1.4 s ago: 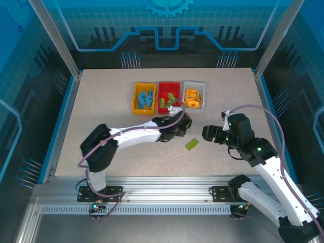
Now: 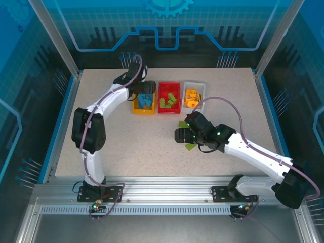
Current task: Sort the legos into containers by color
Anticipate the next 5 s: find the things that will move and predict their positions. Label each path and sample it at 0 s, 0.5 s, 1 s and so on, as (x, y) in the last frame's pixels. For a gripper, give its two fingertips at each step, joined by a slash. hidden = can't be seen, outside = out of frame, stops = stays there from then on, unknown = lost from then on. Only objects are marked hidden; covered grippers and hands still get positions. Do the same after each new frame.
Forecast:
green lego brick: (192, 144) (192, 144) (192, 146) hidden hidden (167, 95) stops
robot's left gripper: (138, 86)/(152, 87) (149, 106)/(163, 109) (151, 137)/(162, 142) (146, 136)/(158, 140) (143, 124)/(157, 124) (144, 123)/(158, 124) (151, 128)/(164, 129) (156, 142)/(169, 145) (155, 140)/(168, 143) stops
robot's right gripper: (178, 134)/(193, 134) (190, 138)/(203, 144) (186, 142)/(196, 148) (184, 136)/(189, 138) (167, 99)/(171, 99) (162, 96)/(172, 97) (174, 98)/(185, 99) (179, 125)/(193, 121) (179, 127)/(189, 119) (180, 127)/(186, 122) (181, 127)/(184, 125)

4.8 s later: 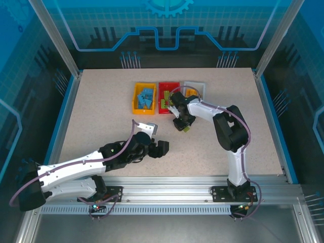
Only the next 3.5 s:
green lego brick: (184, 127) (179, 114) (168, 94) (169, 100) stops
robot's left gripper: (154, 140)/(167, 143) (145, 135)/(159, 137) (136, 115)/(151, 114) (139, 117)/(153, 115) (118, 119)/(135, 113) (94, 128)/(113, 124) (98, 119)/(115, 115) (101, 115)/(118, 113)
robot's right gripper: (180, 128)/(185, 125) (179, 120)/(183, 118) (163, 91)/(167, 91) (163, 97)/(172, 96) (177, 89)/(197, 87) (227, 122)/(246, 127) (219, 115)/(236, 118) (211, 115)/(228, 113)

